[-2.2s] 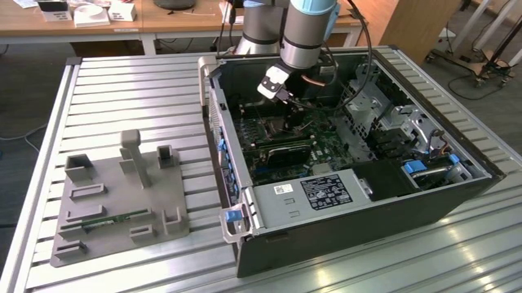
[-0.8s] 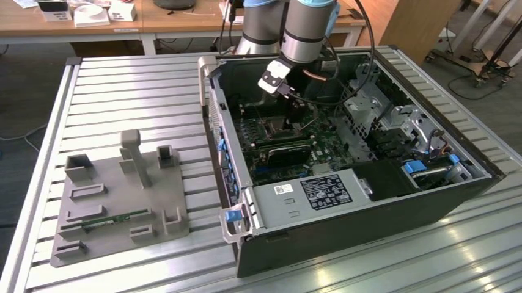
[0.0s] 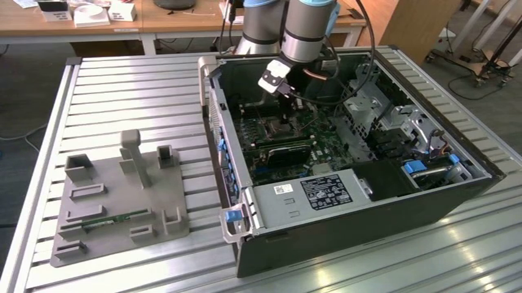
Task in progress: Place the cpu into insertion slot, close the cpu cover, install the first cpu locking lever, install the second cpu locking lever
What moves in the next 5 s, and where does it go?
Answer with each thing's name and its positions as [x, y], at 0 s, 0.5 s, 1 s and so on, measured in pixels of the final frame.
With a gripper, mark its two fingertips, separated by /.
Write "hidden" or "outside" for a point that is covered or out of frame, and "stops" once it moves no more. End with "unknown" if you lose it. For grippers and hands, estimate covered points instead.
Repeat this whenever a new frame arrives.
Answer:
gripper: [286, 124]/[283, 118] [285, 120]/[284, 120] [285, 120]/[285, 120] [285, 120]/[285, 120] [285, 120]/[285, 120] [285, 118]/[285, 118] [286, 114]/[286, 114] [286, 113]/[286, 113] [288, 113]/[288, 113] [293, 113]/[293, 113] [293, 112]/[293, 112]

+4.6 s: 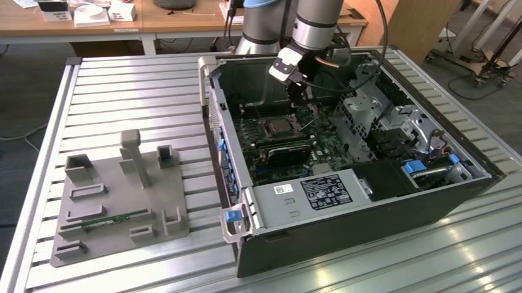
gripper: [293, 113]/[293, 113] [294, 112]/[294, 112] [296, 110]/[296, 110] [300, 110]/[300, 110] [301, 108]/[301, 108] [303, 107]/[303, 107] [304, 107]/[304, 107] [304, 107]/[304, 107] [306, 107]/[306, 107] stops

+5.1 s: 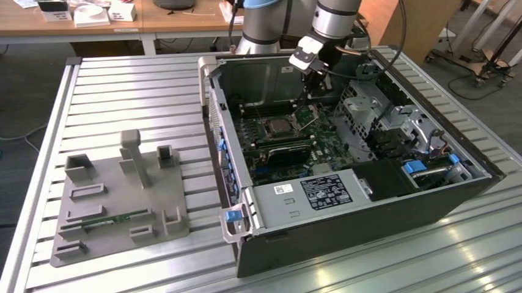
gripper: [309, 103]/[309, 103] [312, 102]/[312, 102] [316, 102]/[316, 102] [320, 102]/[320, 102] [321, 102]/[321, 102] [321, 102]/[321, 102] [321, 102]/[321, 102] [321, 104]/[321, 104] [321, 106]/[321, 106] stops

